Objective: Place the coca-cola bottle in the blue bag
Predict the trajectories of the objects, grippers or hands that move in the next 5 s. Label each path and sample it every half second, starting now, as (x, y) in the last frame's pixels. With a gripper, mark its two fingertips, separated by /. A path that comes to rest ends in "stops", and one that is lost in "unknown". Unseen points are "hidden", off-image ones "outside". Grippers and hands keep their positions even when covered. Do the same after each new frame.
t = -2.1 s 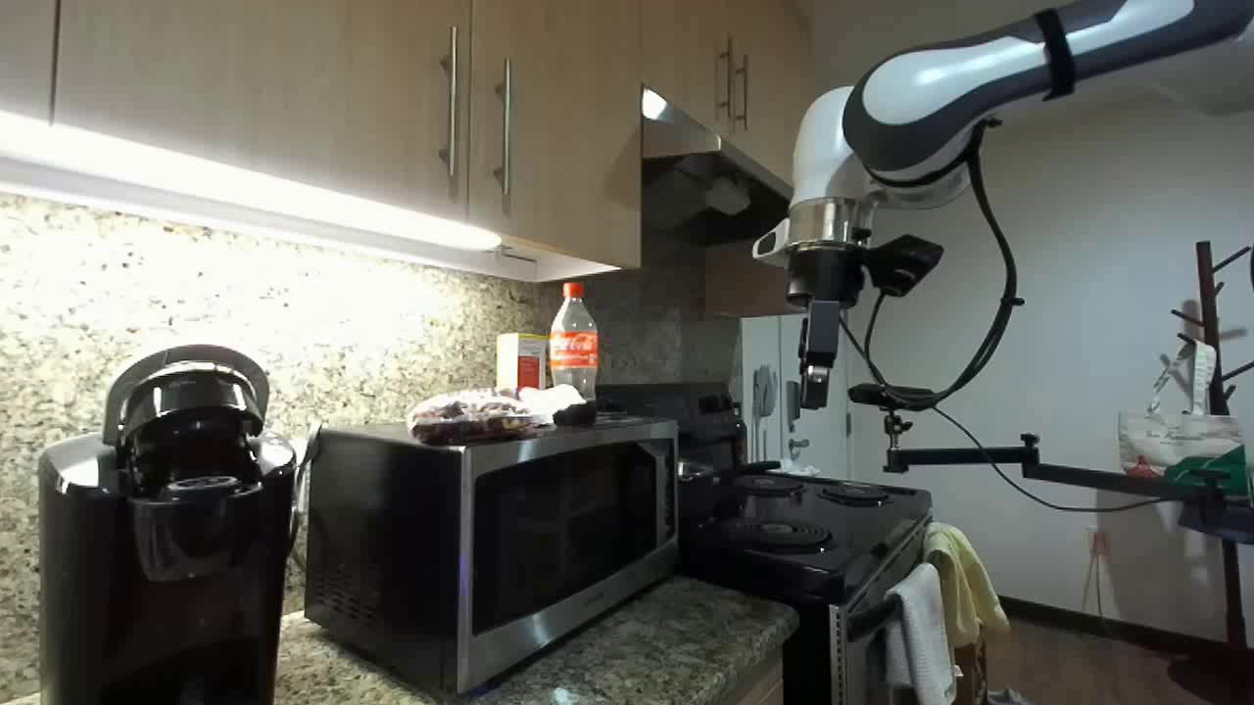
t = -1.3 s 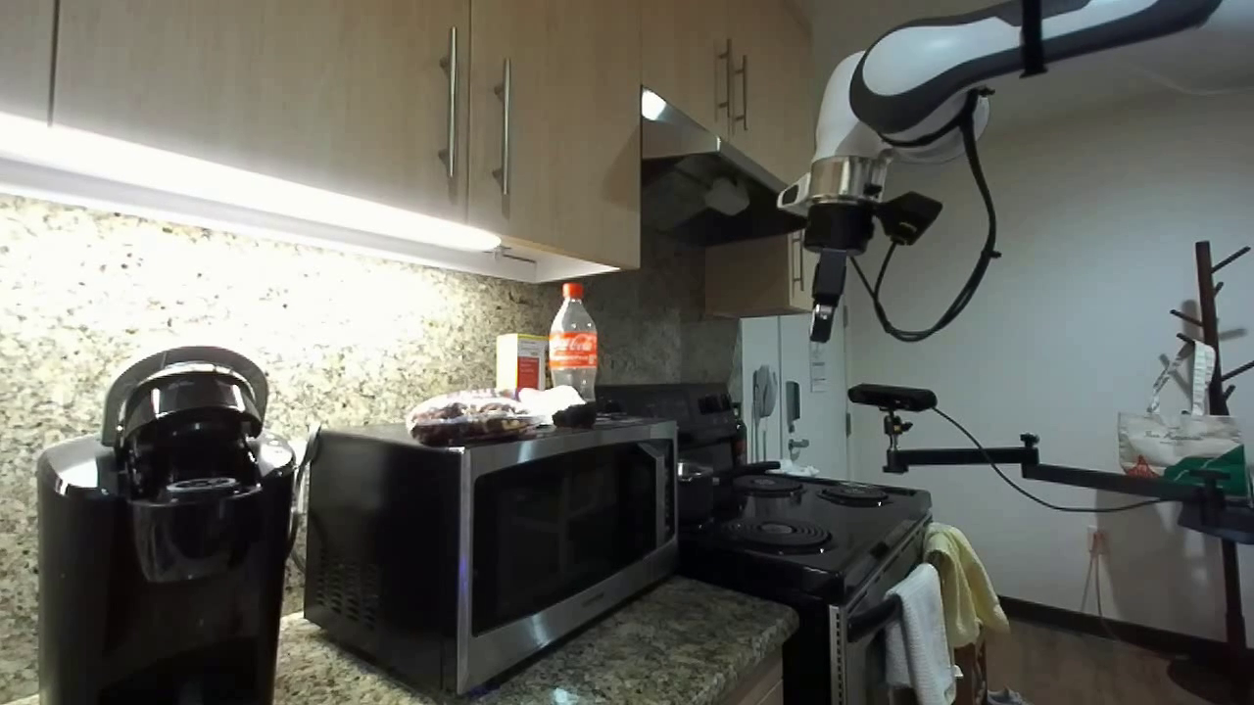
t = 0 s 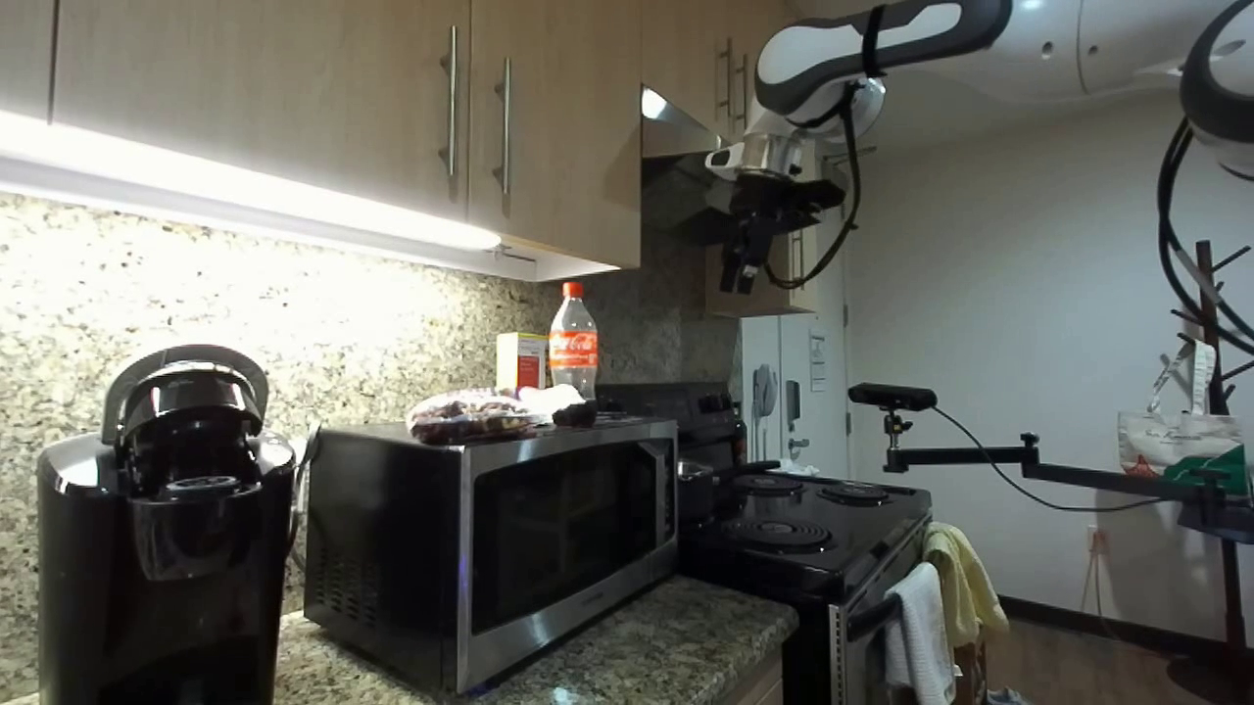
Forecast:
black two-finger gripper: (725, 292)/(743, 294) (650, 299)/(668, 304) (619, 298)/(637, 305) (604, 297)/(618, 304) (575, 298)/(589, 303) (554, 303)/(576, 308) (533, 308)/(564, 312) (524, 320)/(574, 323) (548, 325)/(608, 320) (576, 306)/(631, 294) (565, 302)/(610, 293)

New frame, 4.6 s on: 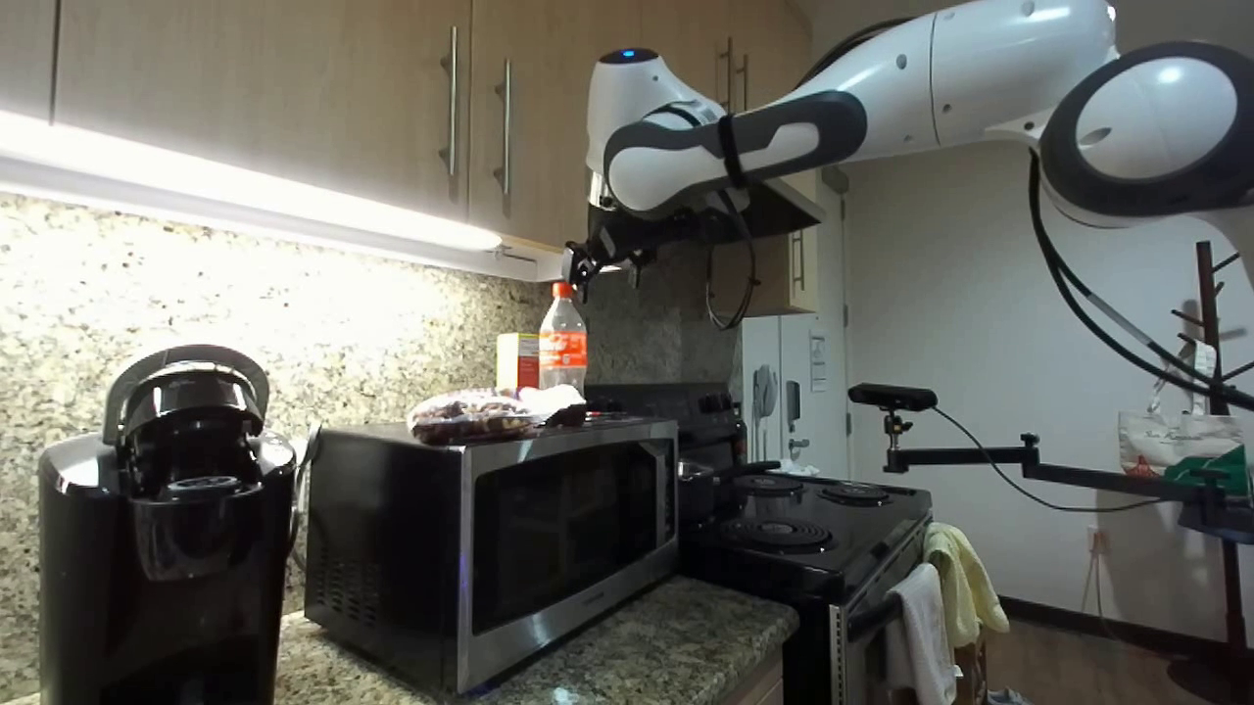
black two-finger gripper: (582, 302)/(635, 288) (560, 302)/(604, 295) (539, 302)/(574, 302) (538, 283)/(563, 288) (535, 268)/(551, 277) (524, 277)/(537, 286) (512, 287)/(523, 295) (540, 283)/(564, 290) (581, 273)/(625, 279) (579, 276)/(625, 281) (561, 284)/(604, 287)

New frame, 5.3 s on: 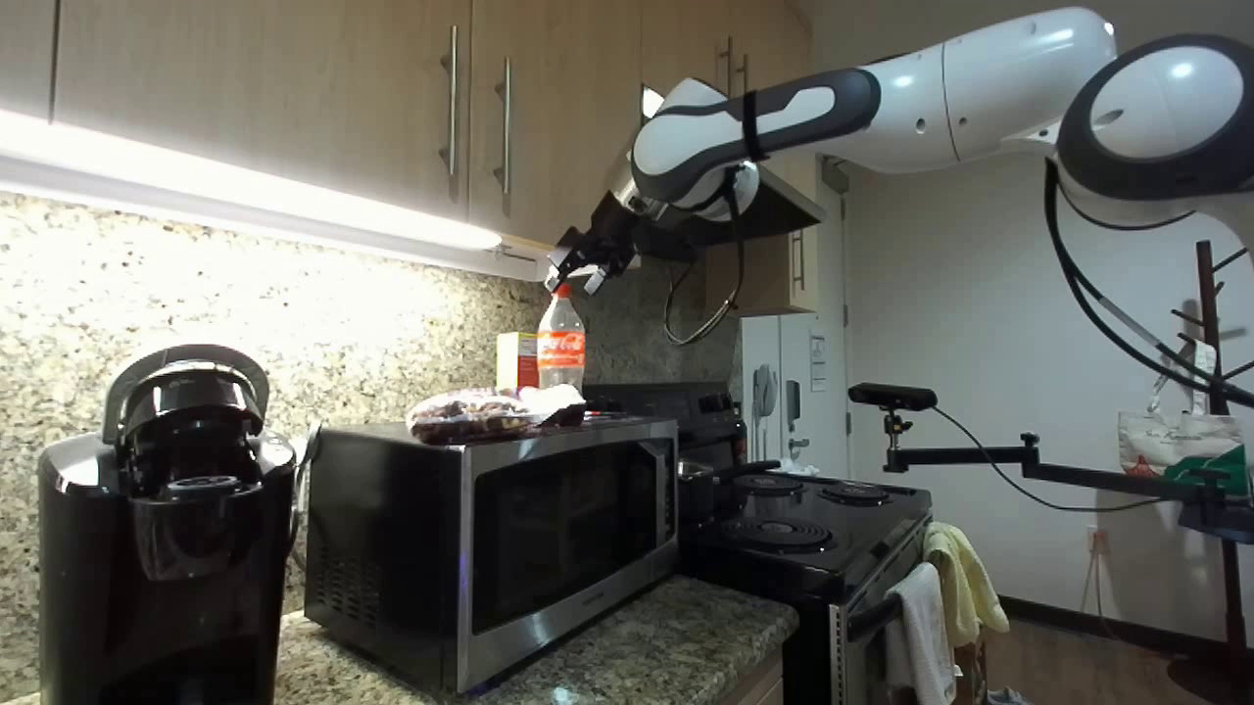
Coca-Cola bottle: (560, 352) (560, 352) (558, 352) (554, 329) (549, 321) (550, 305) (551, 288) (525, 276) (494, 272) (426, 309) (403, 327)
black two-finger gripper: (549, 290)/(590, 292) (547, 297)/(574, 299) (547, 300)/(566, 302) (546, 263)/(559, 267) (529, 247)/(545, 249) (524, 221)/(540, 223) (519, 196)/(535, 198) (488, 179)/(500, 180) (449, 167)/(459, 167) (369, 189)/(381, 185) (346, 207)/(361, 201)

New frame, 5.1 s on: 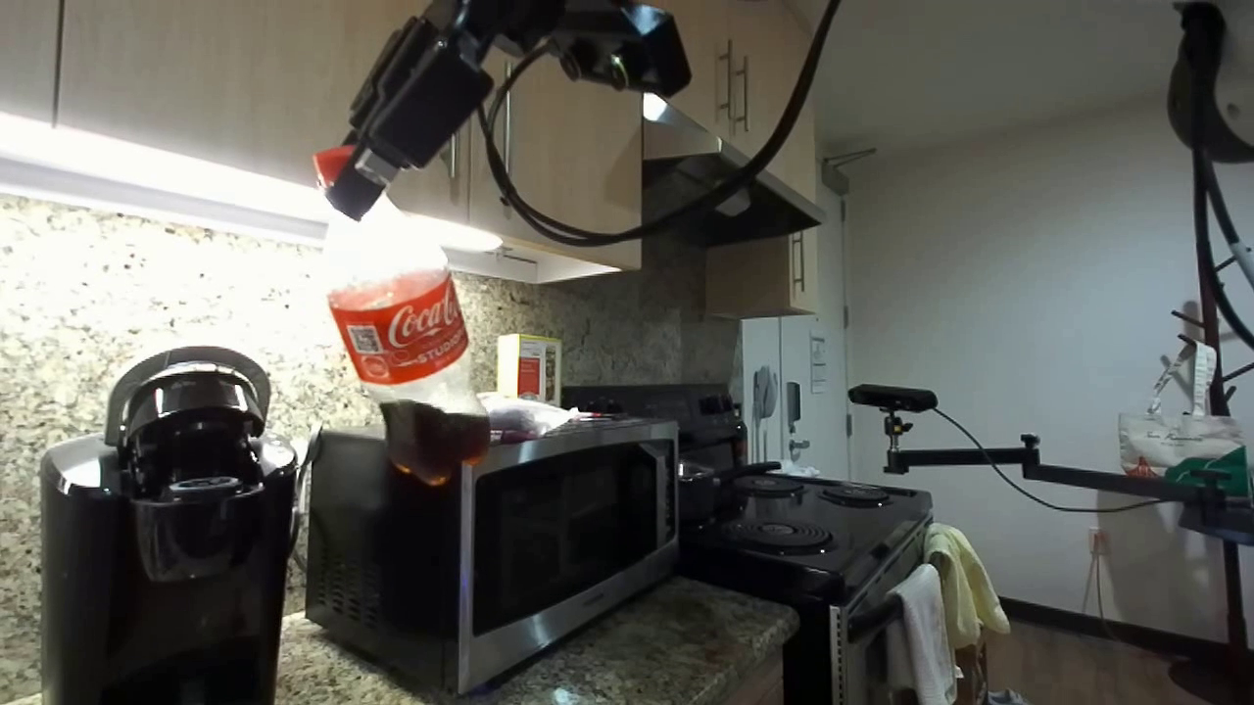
Coca-Cola bottle: (400, 329) (299, 306) (51, 337) (4, 607) hidden hidden hidden hidden hidden hidden hidden
black two-finger gripper: (343, 210)/(359, 204) (245, 153)/(266, 151) outside outside outside outside outside outside outside outside outside

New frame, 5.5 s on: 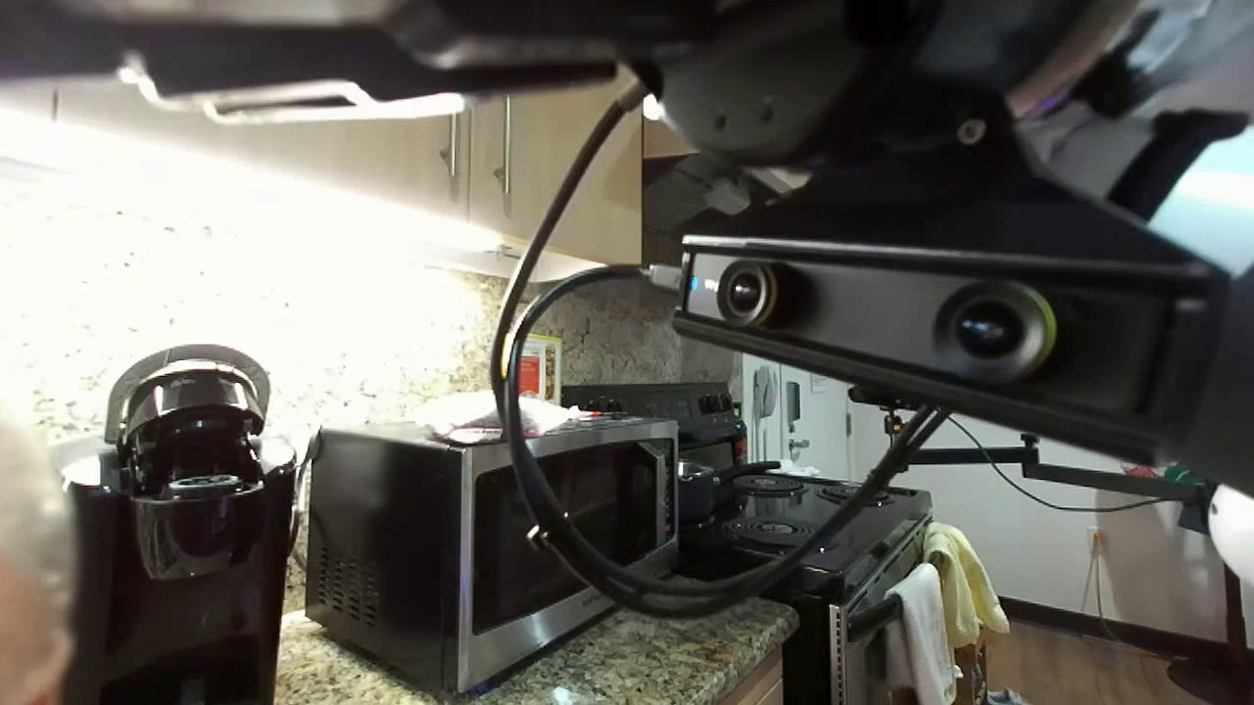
Coca-Cola bottle: (23, 568) (44, 579) (108, 575) (257, 557) (220, 622) (93, 591) (108, 525) (69, 568) hidden (38, 633) (78, 670)
black two-finger gripper: (0, 10)/(0, 59) (0, 309)/(0, 172) (55, 487)/(66, 274) (221, 425)/(246, 381) (169, 641)/(140, 548) (3, 547)/(29, 484) (14, 355)/(60, 349) (0, 548)/(0, 470) (0, 686)/(0, 625) (3, 703)/(1, 660) (45, 703)/(21, 703)

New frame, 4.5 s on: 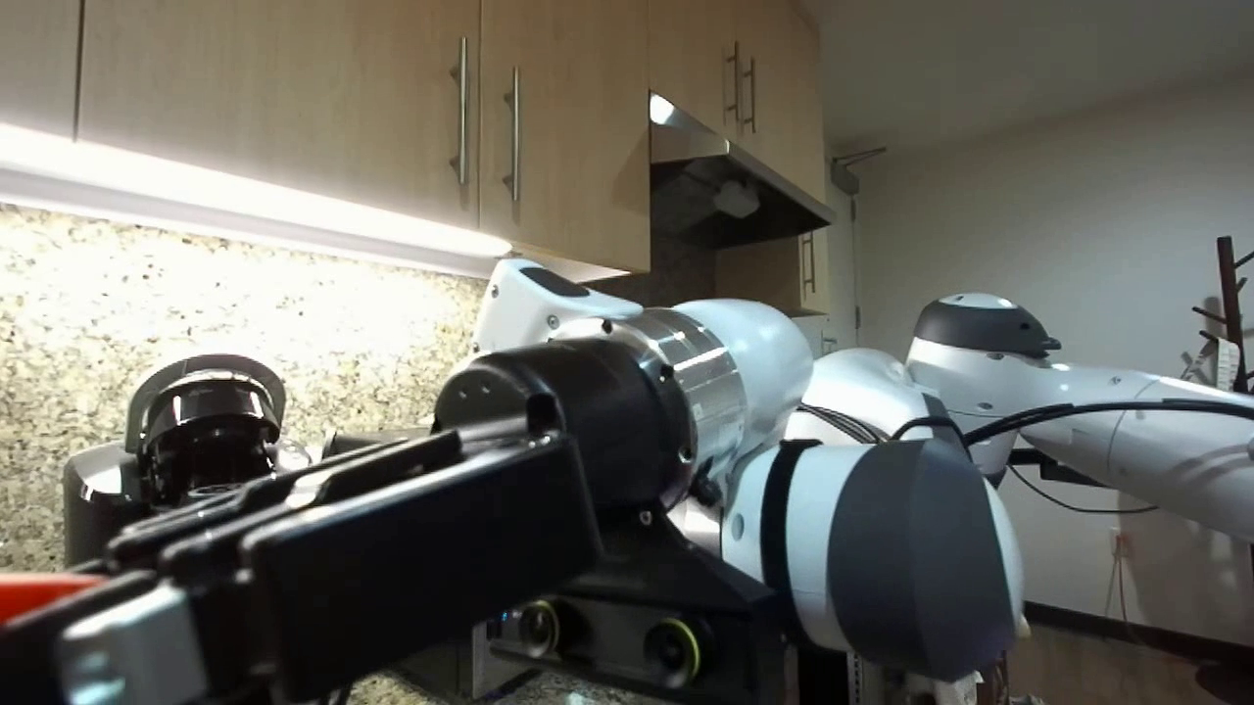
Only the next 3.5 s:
Coca-Cola bottle: (35, 631) (78, 670) hidden hidden hidden hidden hidden hidden
black two-finger gripper: (0, 703)/(0, 656) (42, 703)/(20, 703) (67, 703)/(25, 703) (0, 703)/(0, 703) (35, 678)/(36, 682) (297, 474)/(301, 514) (559, 271)/(567, 346) (768, 108)/(780, 211)

